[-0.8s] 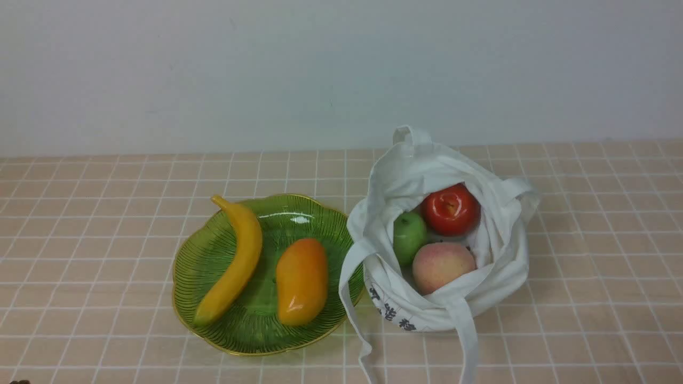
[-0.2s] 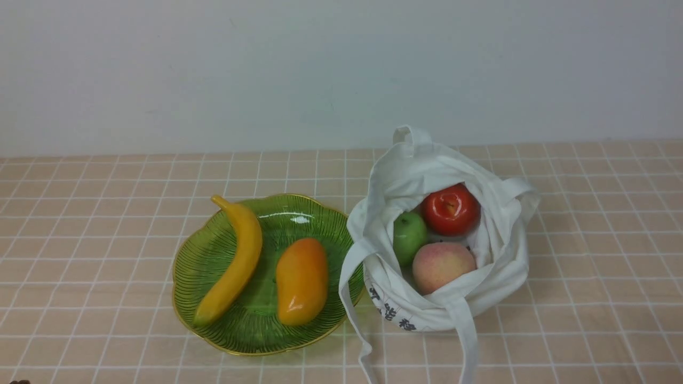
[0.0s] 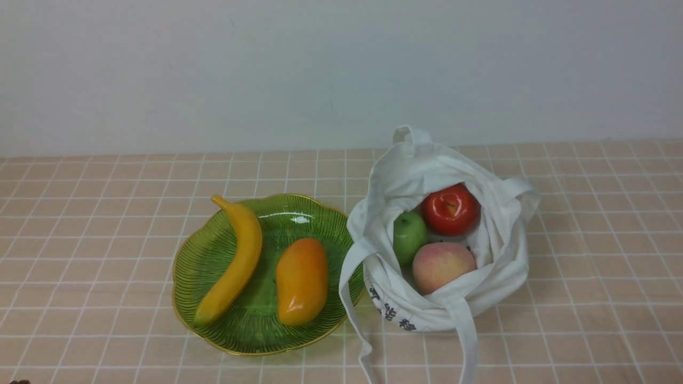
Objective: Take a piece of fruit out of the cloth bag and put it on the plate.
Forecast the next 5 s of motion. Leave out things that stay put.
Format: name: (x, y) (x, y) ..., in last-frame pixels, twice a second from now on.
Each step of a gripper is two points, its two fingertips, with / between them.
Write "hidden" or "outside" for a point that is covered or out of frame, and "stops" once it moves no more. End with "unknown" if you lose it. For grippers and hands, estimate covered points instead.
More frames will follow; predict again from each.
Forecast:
pink peach: (444, 270) (444, 270) (444, 270) (444, 270) (444, 270) (444, 270) (444, 270) (443, 271) (449, 237) (372, 212) (290, 237)
robot's right gripper: outside outside outside outside outside (521, 300)/(528, 298) (426, 244)/(465, 227) (421, 274)/(469, 256) (429, 260)/(472, 242) (381, 161)/(430, 152) (244, 244)/(288, 230)

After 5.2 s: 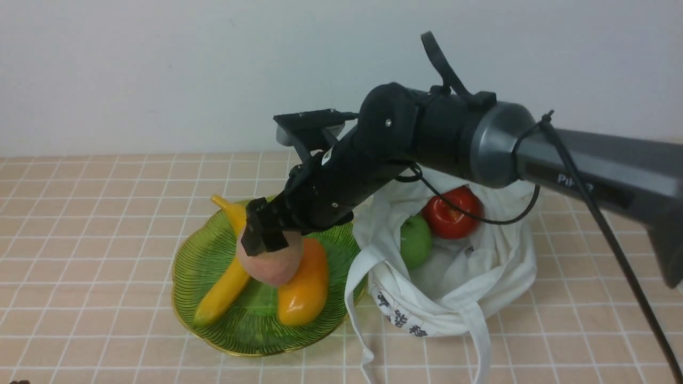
pink peach: (270, 254) (251, 305) (251, 312) stops
robot's right gripper: (248, 246)/(295, 228) (259, 212)/(303, 183) (354, 31)/(358, 29) (644, 172)/(644, 172) (629, 300)/(629, 300) (628, 302)/(628, 302) (658, 315)/(658, 315) outside outside stops

